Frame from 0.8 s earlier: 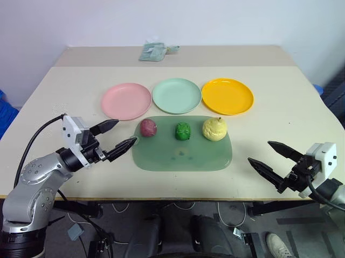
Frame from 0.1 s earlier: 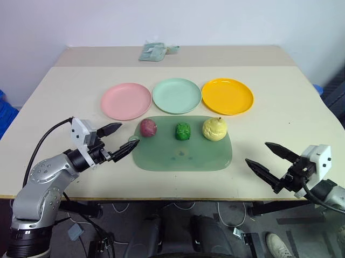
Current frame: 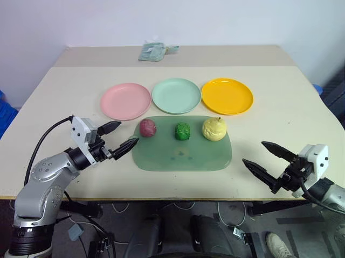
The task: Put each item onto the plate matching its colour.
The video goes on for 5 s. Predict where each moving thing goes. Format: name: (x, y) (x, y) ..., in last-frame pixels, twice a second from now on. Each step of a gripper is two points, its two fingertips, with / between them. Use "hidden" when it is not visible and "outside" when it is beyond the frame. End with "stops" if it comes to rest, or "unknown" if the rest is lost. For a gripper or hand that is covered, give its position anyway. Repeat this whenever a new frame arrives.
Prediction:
purple passion fruit: (148, 128) (148, 128) (146, 124) (140, 119) (132, 113) (128, 109) (130, 110) (131, 110) (131, 110) (129, 109) (128, 109)
green pepper: (183, 131) (183, 131) (183, 131) (184, 131) (185, 131) (186, 131) (186, 131) (183, 113) (172, 96) (171, 92) (171, 89)
left gripper: (121, 122)/(139, 138) (125, 128)/(143, 139) (135, 121)/(148, 127) (134, 109)/(148, 112) (127, 95)/(145, 96) (145, 96)/(163, 100) (181, 115)/(194, 127) (180, 104)/(191, 113) (165, 85)/(182, 88) (158, 102)/(171, 115) (152, 120)/(160, 142)
right gripper: (261, 142)/(242, 159) (225, 127)/(212, 154) (224, 124)/(211, 150) (226, 121)/(211, 146) (228, 118)/(212, 143) (230, 117)/(214, 141) (235, 119)/(217, 143) (239, 120)/(220, 143) (239, 117)/(219, 139) (228, 116)/(211, 134) (218, 115)/(203, 128)

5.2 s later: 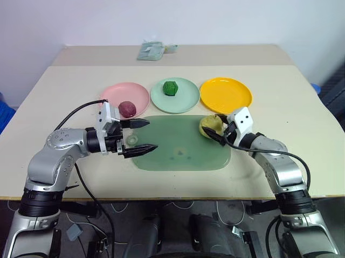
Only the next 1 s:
yellow pear: (211, 126) (217, 110) (222, 94)
left gripper: (150, 123)/(158, 146) (143, 117)/(156, 138) (136, 112)/(154, 130)
right gripper: (216, 114)/(202, 126) (226, 89)/(209, 102) (237, 64)/(216, 77)

